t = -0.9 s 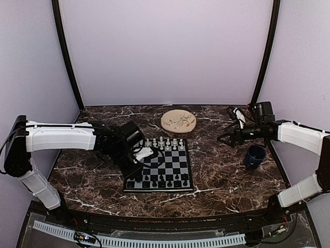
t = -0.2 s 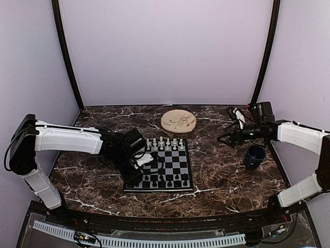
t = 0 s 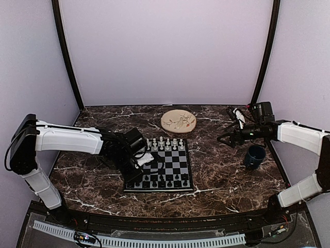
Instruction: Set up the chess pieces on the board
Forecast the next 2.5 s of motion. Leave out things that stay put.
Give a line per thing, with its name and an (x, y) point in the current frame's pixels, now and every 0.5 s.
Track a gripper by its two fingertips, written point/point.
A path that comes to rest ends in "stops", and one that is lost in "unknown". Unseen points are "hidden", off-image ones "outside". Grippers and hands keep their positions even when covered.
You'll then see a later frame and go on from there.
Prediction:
robot's left gripper: (139, 180)/(140, 182) (139, 180)/(141, 182) (140, 181)/(141, 183) (138, 180)/(141, 183) (133, 144)/(140, 153) (104, 104)/(125, 109)
robot's right gripper: (218, 139)/(225, 130) (218, 139)/(224, 131) (218, 139)/(225, 131) (218, 139)/(225, 131) (222, 110)/(234, 103) (235, 87)/(252, 86)

